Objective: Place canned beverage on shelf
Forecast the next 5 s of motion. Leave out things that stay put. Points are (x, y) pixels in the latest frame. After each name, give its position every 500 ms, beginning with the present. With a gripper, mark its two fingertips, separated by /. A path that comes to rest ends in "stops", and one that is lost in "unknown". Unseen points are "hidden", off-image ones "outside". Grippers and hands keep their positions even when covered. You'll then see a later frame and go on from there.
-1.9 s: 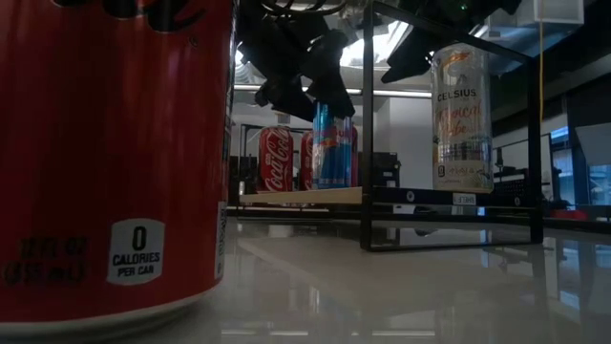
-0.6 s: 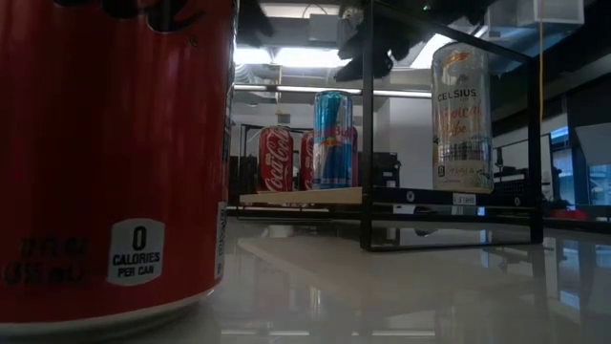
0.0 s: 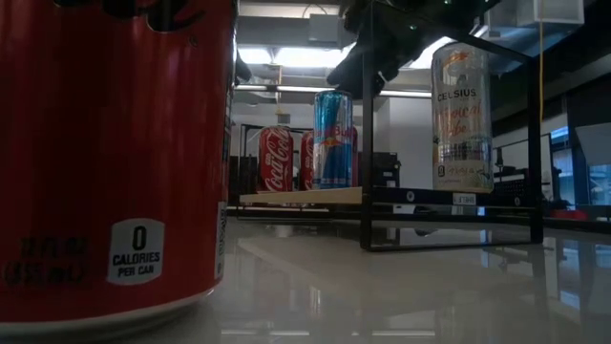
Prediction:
blue and silver Red Bull can: (332, 141) (332, 141) (332, 141) (334, 140) (362, 119) (374, 123) (381, 135) (379, 137) (377, 137) (385, 134) (388, 135)
robot's right gripper: (327, 82)/(327, 102) (325, 98)/(325, 116) (326, 102)/(326, 116) (327, 100)/(325, 113) (356, 74)/(350, 89) (377, 74)/(370, 88) (374, 93)/(367, 104) (372, 101)/(367, 112) (371, 99)/(366, 110) (377, 94)/(370, 105) (379, 96)/(371, 106)

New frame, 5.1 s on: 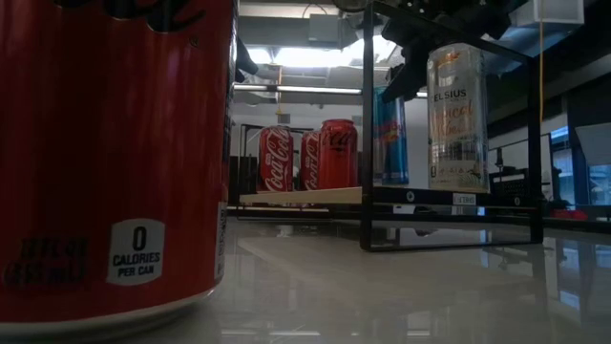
blue and silver Red Bull can: (389, 136) (392, 138) (387, 137) (379, 135) (378, 136) stops
robot's left gripper: (247, 83)/(258, 76) (247, 83)/(258, 76) (247, 83)/(258, 76) (247, 83)/(258, 76) (247, 83)/(258, 76) (247, 83)/(258, 76) (247, 83)/(258, 76) (247, 83)/(258, 76) (250, 83)/(258, 73) (266, 37)/(266, 7) (250, 4)/outside
robot's right gripper: (380, 97)/(372, 108) (384, 102)/(376, 112) (380, 100)/(372, 110) (373, 96)/(364, 107) (371, 99)/(363, 111) (371, 102)/(364, 114) (371, 103)/(364, 115) (372, 100)/(363, 115) (369, 69)/(360, 88) (364, 57)/(355, 77) (364, 57)/(355, 77)

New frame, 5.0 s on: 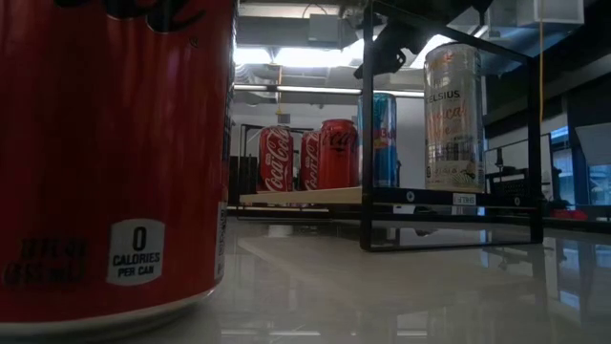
robot's left gripper: (250, 4)/outside (194, 10)/outside outside outside outside outside outside outside outside outside outside

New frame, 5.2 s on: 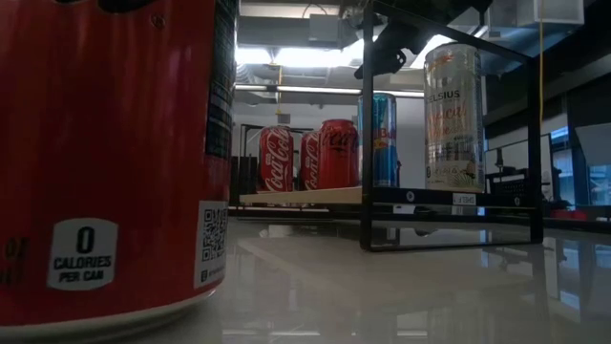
red Coca-Cola Zero can: (110, 143) (110, 143) (109, 146) (114, 147) (118, 146) (161, 118) (215, 83) (268, 49) (290, 56) (287, 97) (284, 136)
robot's left gripper: outside (185, 49)/outside (183, 84)/outside (196, 71)/outside (204, 73)/outside (227, 76)/outside (263, 86)/(234, 20) (269, 29)/outside (279, 48)/(297, 26) (274, 89)/(298, 77) (273, 123)/(299, 116)

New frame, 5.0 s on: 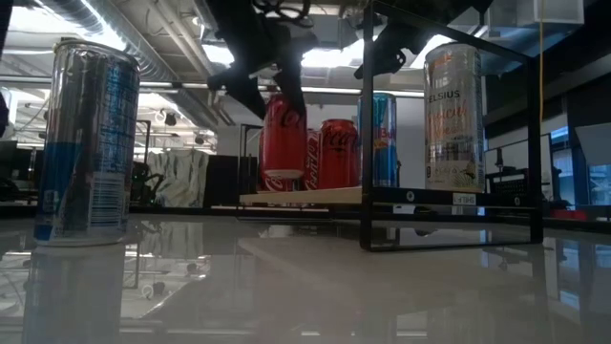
red Coca-Cola Zero can: (284, 136) (283, 146) (284, 152) (287, 151) (287, 151) (287, 151) (291, 150) (288, 152) (288, 152) (295, 152) (295, 152)
robot's left gripper: (273, 123)/(299, 116) (268, 133)/(297, 126) (271, 139)/(300, 134) (273, 138)/(304, 131) (272, 138)/(303, 131) (272, 139)/(303, 131) (275, 138)/(306, 130) (273, 138)/(310, 128) (272, 138)/(309, 129) (280, 136)/(316, 125) (277, 131)/(312, 122)

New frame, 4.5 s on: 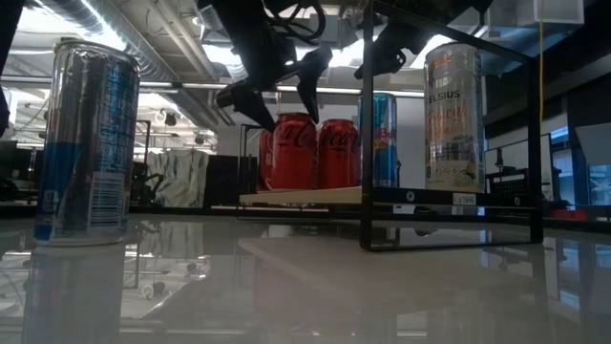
robot's left gripper: (280, 136)/(316, 125) (277, 131)/(312, 122) (263, 99)/(296, 84) (215, 40)/outside (206, 22)/outside outside (170, 8)/outside (150, 76)/(45, 46) (157, 108)/(62, 91) (157, 107)/(64, 89) (144, 105)/(84, 92)
robot's right gripper: (364, 58)/(356, 77) (364, 58)/(356, 77) (364, 58)/(356, 77) (365, 58)/(356, 78) (375, 34)/(361, 57) outside outside outside outside stops

